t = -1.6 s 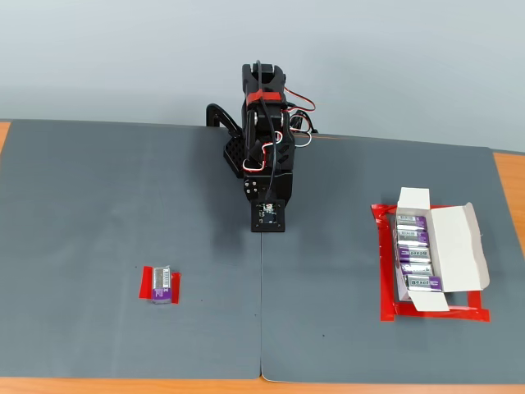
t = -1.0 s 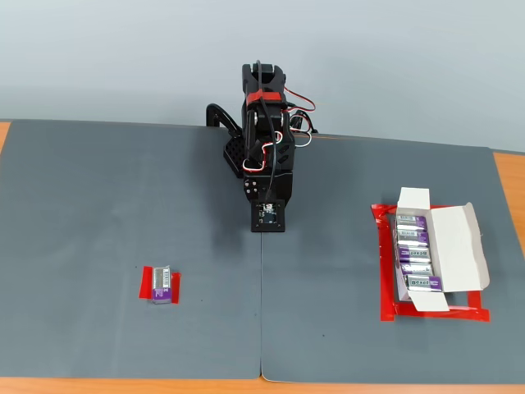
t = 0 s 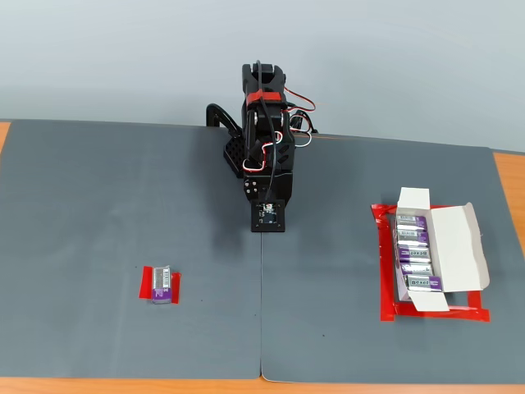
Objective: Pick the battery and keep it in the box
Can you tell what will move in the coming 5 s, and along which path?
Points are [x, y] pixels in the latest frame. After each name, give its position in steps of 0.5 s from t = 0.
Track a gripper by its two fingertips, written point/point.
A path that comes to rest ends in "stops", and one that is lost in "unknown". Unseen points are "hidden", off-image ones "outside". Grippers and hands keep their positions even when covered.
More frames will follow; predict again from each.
gripper: [266, 231]/[266, 231] [266, 231]/[266, 231] [266, 231]/[266, 231] [267, 237]/[267, 237] [247, 246]/[247, 246] [190, 256]/[190, 256] [163, 278]/[163, 277] [164, 283]/[161, 282] [173, 289]/[148, 286] [178, 291]/[153, 288] [182, 290]/[157, 288]

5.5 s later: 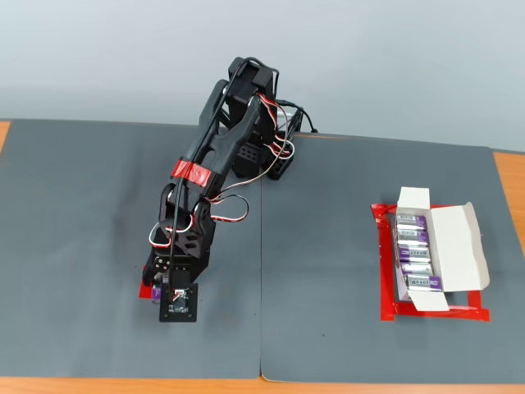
purple and silver battery: [162, 285] hidden hidden hidden hidden [292, 294] [381, 275] [414, 250] [421, 233] [418, 236] [417, 237]
gripper: [182, 290]/[157, 288] [179, 286]/[167, 284] [178, 286]/[167, 285] [172, 292]/[161, 289] [199, 296]/[185, 293] [294, 305]/[282, 307] [388, 276]/[380, 283] [423, 248]/[419, 256] [428, 233]/[426, 241] [422, 234]/[421, 242] [423, 234]/[420, 247]

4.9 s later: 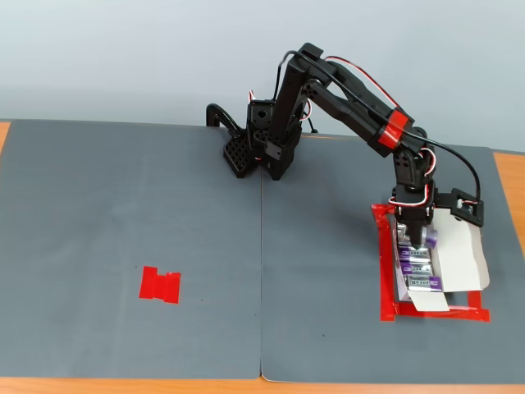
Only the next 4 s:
gripper: [422, 234]/[420, 243] [425, 235]/[421, 249] [432, 235]/[432, 235] [326, 248]/[326, 248] [268, 242]/[268, 242] [263, 248]/[263, 248] [261, 242]/[261, 242] [260, 232]/[260, 232] [260, 232]/[260, 232]

